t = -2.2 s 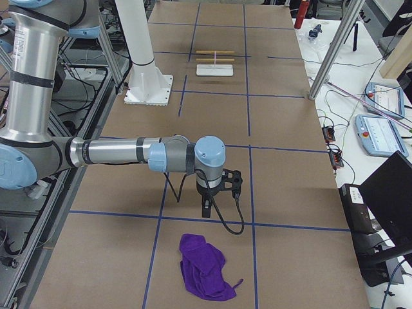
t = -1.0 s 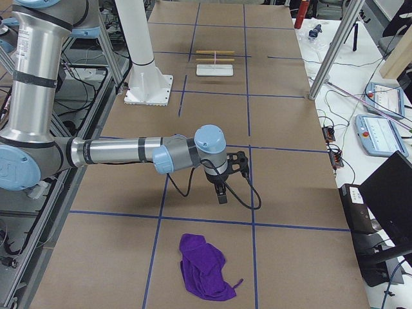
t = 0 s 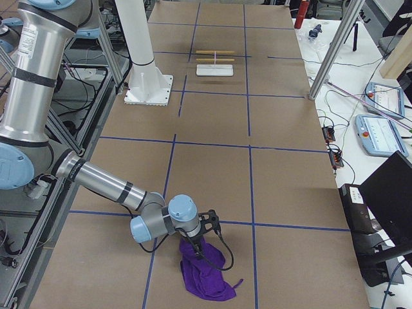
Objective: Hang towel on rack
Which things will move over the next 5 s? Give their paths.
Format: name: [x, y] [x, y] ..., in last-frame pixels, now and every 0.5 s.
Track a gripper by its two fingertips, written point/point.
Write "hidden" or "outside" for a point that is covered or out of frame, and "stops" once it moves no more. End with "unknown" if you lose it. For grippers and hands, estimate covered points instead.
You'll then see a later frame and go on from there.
purple towel: [205, 269] [205, 269] [205, 269] [205, 269] [205, 269] [205, 269] [214, 221] [225, 175] [234, 136] [232, 112] [230, 89]
left gripper: [200, 259]/[200, 252] [194, 259]/[195, 254] [188, 260]/[189, 255] [186, 258]/[186, 255] [192, 248]/[192, 245] [198, 238]/[198, 236] [216, 190]/[215, 188] [228, 146]/[227, 144] [236, 108]/[235, 106] [233, 86]/[232, 84] [229, 64]/[229, 62]

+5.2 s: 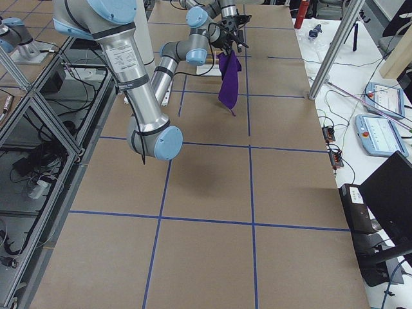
purple towel: [229, 79] [227, 78] [226, 77] [224, 74] [224, 70] [222, 66] [219, 62] stops
left gripper: [228, 55]/[228, 53] [225, 53]/[226, 51] [223, 51]/[223, 49] [221, 58]/[221, 55] [219, 72]/[219, 68] [223, 94]/[224, 90] [231, 122]/[234, 118] [233, 151]/[235, 147] [223, 183]/[225, 177] [217, 205]/[217, 198] [212, 217]/[213, 210]
right gripper: [239, 52]/[241, 46] [236, 53]/[238, 48] [233, 54]/[235, 50] [230, 52]/[231, 48] [227, 46]/[228, 44] [224, 43]/[225, 41] [220, 42]/[221, 41] [220, 40]/[222, 38] [224, 35]/[229, 31] [227, 33]/[232, 28] outside

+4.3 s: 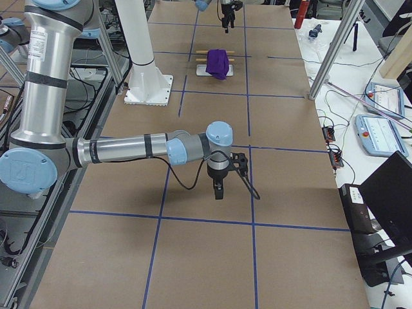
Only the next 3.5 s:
left gripper: [219, 199]/[220, 192] [214, 211]/[215, 205] [210, 223]/[211, 216] stops

